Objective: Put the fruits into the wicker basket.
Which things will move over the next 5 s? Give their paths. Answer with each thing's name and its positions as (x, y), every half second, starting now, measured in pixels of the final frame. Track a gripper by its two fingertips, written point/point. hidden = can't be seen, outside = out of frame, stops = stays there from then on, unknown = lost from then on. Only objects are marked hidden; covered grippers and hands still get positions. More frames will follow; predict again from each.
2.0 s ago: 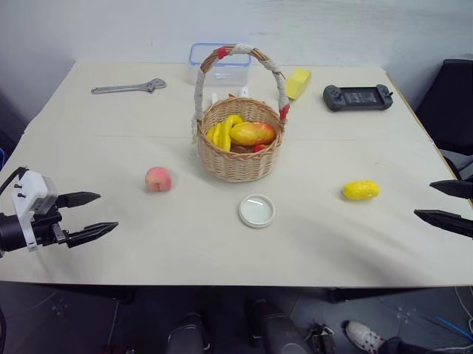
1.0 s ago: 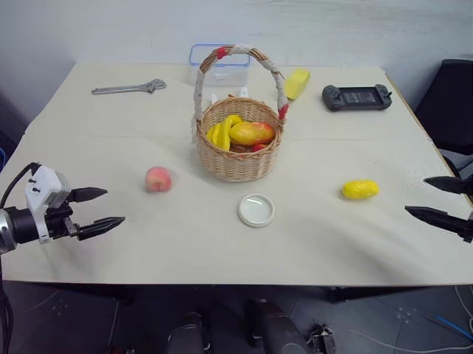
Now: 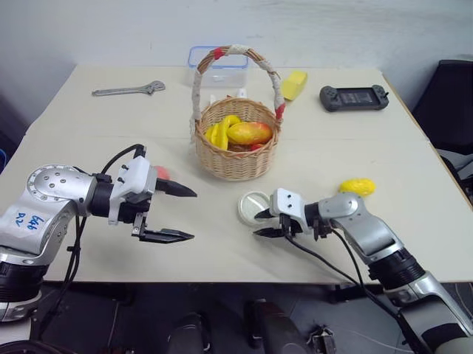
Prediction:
small white dish: (256, 209) (254, 207) (386, 181) (401, 195) (416, 208) (428, 221) (423, 217) (426, 219) (432, 223) (425, 217) (422, 215)
pink peach: (158, 179) (160, 180) hidden hidden (160, 178) (171, 176) (179, 173) (180, 168) (220, 136) (245, 125) (245, 129)
yellow lemon: (357, 188) (358, 189) (362, 192) (361, 192) (361, 192) (372, 198) (369, 195) (372, 196) (377, 199) (373, 196) (369, 195)
wicker basket: (237, 131) (239, 131) (244, 132) (243, 132) (242, 132) (254, 132) (251, 132) (253, 131) (262, 133) (253, 131) (251, 132)
left gripper: (197, 195)/(194, 236) (206, 191)/(203, 233) (226, 179)/(224, 223) (181, 173)/(191, 206) (135, 166)/(159, 190) (139, 150)/(166, 166) (167, 162)/(189, 179) (174, 164)/(191, 178) (215, 134)/(231, 156) (239, 126)/(254, 139) (242, 133)/(252, 157)
right gripper: (254, 217)/(253, 232) (254, 219)/(253, 223) (380, 194)/(378, 198) (354, 182)/(352, 204) (327, 170)/(326, 210) (301, 173)/(301, 218) (305, 178)/(303, 221) (307, 173)/(303, 218) (311, 174)/(305, 217) (332, 130)/(309, 164) (356, 150)/(334, 182)

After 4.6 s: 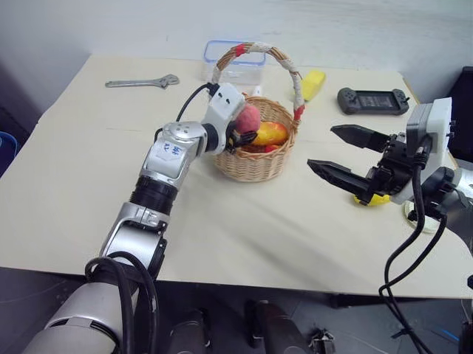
small white dish: (425, 217) (421, 214) (417, 211) (422, 212) (414, 207) (408, 205) (414, 206) (410, 205) (404, 202) (410, 205) (421, 213)
pink peach: (247, 119) (244, 131) (242, 142) (242, 144) (237, 142) (232, 143) (235, 143) (232, 142) (225, 142) (251, 140) (314, 131)
yellow lemon: (372, 196) (369, 194) (366, 193) (367, 193) (355, 189) (273, 135) (239, 112) (241, 112) (235, 111) (268, 109) (351, 106)
wicker basket: (253, 131) (250, 132) (247, 132) (248, 131) (242, 131) (236, 131) (240, 131) (236, 131) (229, 131) (261, 128) (338, 122)
left gripper: (241, 121)/(257, 134) (243, 136)/(251, 163) (244, 152)/(244, 192) (250, 156)/(248, 200) (239, 150)/(242, 192) (197, 139)/(211, 172) (192, 135)/(209, 168) (197, 126)/(215, 159) (205, 117)/(223, 151) (206, 117)/(224, 151) (210, 116)/(228, 149)
right gripper: (330, 128)/(307, 161) (362, 155)/(340, 187) (394, 183)/(373, 214) (374, 176)/(358, 201) (361, 183)/(350, 197) (281, 133)/(266, 147) (256, 107)/(238, 121) (280, 99)/(256, 114) (280, 102)/(258, 110) (309, 104)/(293, 108) (394, 105)/(380, 108)

